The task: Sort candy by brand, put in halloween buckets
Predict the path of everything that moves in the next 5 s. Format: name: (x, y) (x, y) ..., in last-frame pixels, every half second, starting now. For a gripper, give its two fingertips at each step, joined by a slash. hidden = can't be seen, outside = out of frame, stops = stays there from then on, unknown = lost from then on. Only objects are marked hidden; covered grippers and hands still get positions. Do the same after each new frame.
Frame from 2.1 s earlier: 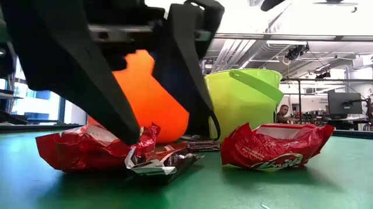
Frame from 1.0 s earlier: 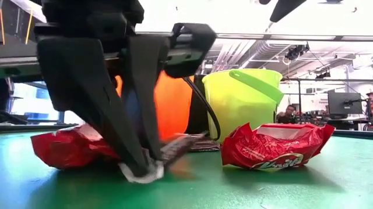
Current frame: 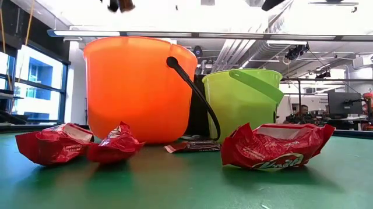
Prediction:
brown Hershey's bar: (195, 146) (195, 146) (195, 146) (195, 146) (195, 146) (195, 146) (196, 146) (208, 53) hidden hidden hidden
robot's left gripper: outside (150, 15)/(146, 4) outside outside outside outside outside outside outside outside outside
robot's right gripper: outside/(265, 11) outside/(261, 8) outside (225, 92)/(210, 92) (217, 138)/(205, 132) (213, 145)/(204, 137) (228, 168)/(221, 162) (246, 77)/(245, 77) (150, 0)/(150, 1) (151, 29)/(156, 37) outside/(183, 12)

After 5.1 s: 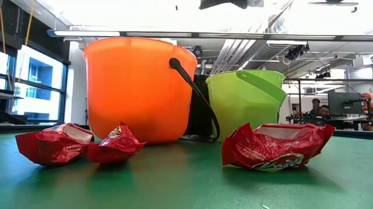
robot's left gripper: outside (158, 42)/(162, 33) (166, 97)/(168, 93) (171, 117)/(170, 118) (177, 119)/(177, 121) (174, 125)/(174, 125) (149, 116)/(149, 116) (126, 76)/(126, 76) (129, 35)/(129, 35) (141, 53)/(137, 50) (154, 71)/(155, 68)
robot's right gripper: outside/(196, 10) (233, 11)/(240, 19) (240, 29)/(247, 33) (237, 41)/(248, 45) (230, 48)/(242, 54) (228, 45)/(239, 52) (227, 42)/(237, 50) (226, 44)/(237, 50) (225, 46)/(235, 51) (231, 47)/(238, 53) (229, 47)/(238, 53)

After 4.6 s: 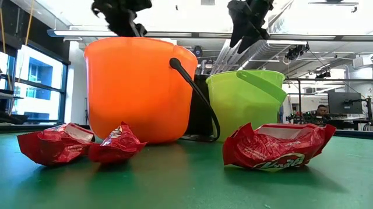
robot's left gripper: (146, 48)/(142, 44) (157, 90)/(158, 88) (173, 122)/(172, 123) (181, 124)/(179, 125) (162, 129)/(162, 129) (143, 104)/(143, 104) (147, 106)/(148, 105) (140, 128)/(145, 127) (133, 133)/(134, 134) (133, 77)/(133, 77) (145, 17)/(145, 17)
robot's right gripper: (231, 47)/(238, 53) (227, 46)/(237, 53) (224, 44)/(235, 52) (224, 44)/(235, 52) (223, 41)/(233, 50) (223, 42)/(233, 50) (224, 42)/(233, 50) (230, 43)/(238, 51) (230, 43)/(238, 51) (241, 48)/(246, 54) (258, 53)/(260, 57)

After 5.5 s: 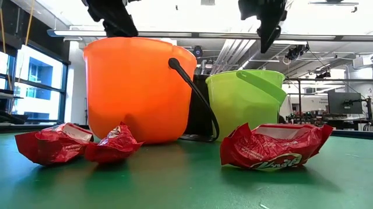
red KitKat candy: (115, 145) (115, 145) (115, 145) (115, 145) (115, 145) (115, 145) (115, 145) (115, 145) (115, 145) (115, 145) (130, 129)
red KitKat candy: (276, 147) (276, 147) (263, 147) (247, 147) (231, 147) (206, 132) (224, 1) (184, 52) hidden hidden hidden
robot's left gripper: (139, 35)/(136, 26) outside outside outside outside outside outside outside outside outside outside
robot's right gripper: (262, 45)/(262, 53) outside outside/(347, 108) (272, 127)/(248, 119) (258, 135)/(215, 118) (233, 153)/(220, 148) (228, 5)/(227, 5) (194, 63)/(195, 64) (192, 46)/(199, 56) outside (101, 105)/(153, 126)

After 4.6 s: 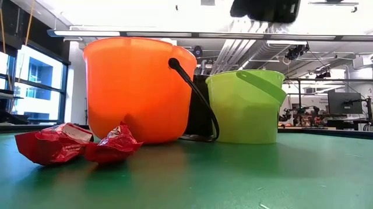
red KitKat candy: (115, 145) (134, 125) (153, 105) (175, 98) (143, 141) (135, 152) stops
robot's left gripper: outside outside outside outside outside outside outside outside outside (157, 4)/outside (156, 6)/outside
robot's right gripper: outside/(234, 17) (90, 119)/(145, 133) (111, 169)/(142, 167) (191, 100)/(193, 101) (187, 107)/(199, 115) (359, 34)/(331, 47) (267, 70)/(276, 79) (234, 89)/(240, 98) (210, 108)/(218, 114) (204, 124)/(213, 130) (207, 118)/(208, 119)

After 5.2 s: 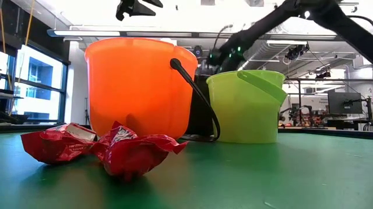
red KitKat candy: (61, 143) (61, 143) (61, 143) (61, 143) (61, 143) (64, 143) (66, 142) (67, 142) (68, 135) (66, 117) (89, 92)
orange bucket: (140, 90) (140, 90) (140, 90) (140, 90) (142, 92) (144, 93) (137, 90) (122, 87) stops
robot's left gripper: (156, 7)/outside (156, 7)/outside outside outside (102, 10)/outside (96, 124)/(46, 131) (98, 66)/(49, 63) (84, 27)/(20, 33) (104, 119)/(52, 137) (77, 132)/(71, 134) outside
robot's right gripper: (206, 105)/(207, 105) (193, 49)/(192, 53) (195, 72)/(197, 75) (217, 35)/(222, 50) outside outside outside outside outside outside outside

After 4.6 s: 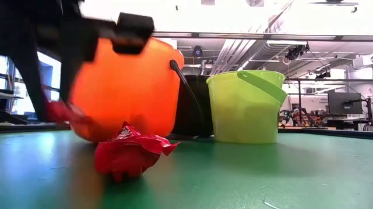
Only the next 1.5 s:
red KitKat candy: (65, 113) (95, 87) (125, 61) (149, 41)
robot's left gripper: (61, 109)/(57, 109) outside (197, 14)/(197, 14) (199, 48)/(201, 43)
robot's right gripper: outside outside outside/(291, 0) outside/(274, 5)

